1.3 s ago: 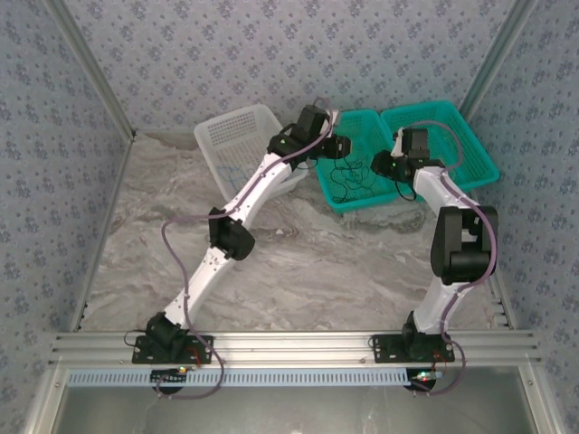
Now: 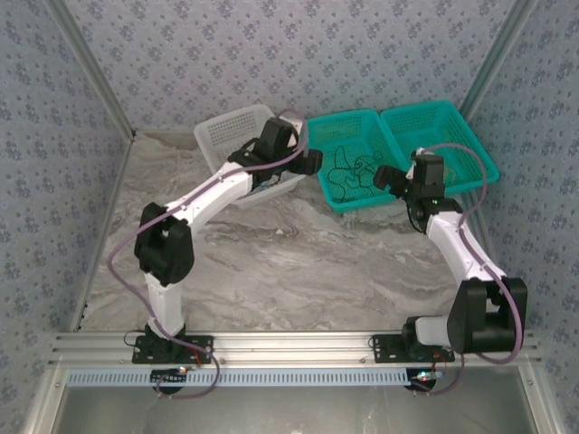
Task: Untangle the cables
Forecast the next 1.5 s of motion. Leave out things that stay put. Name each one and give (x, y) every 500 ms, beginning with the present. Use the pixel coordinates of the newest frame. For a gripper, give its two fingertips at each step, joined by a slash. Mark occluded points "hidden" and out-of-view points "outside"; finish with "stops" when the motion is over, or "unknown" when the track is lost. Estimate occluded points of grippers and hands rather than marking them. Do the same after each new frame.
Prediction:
robot's left gripper: (287, 152)/(316, 157) (226, 176)/(257, 176) (142, 215)/(174, 203) (154, 220)/(184, 213)
robot's right gripper: (382, 173)/(411, 184) (404, 196)/(436, 207) (412, 218)/(442, 232) (406, 215)/(435, 226)

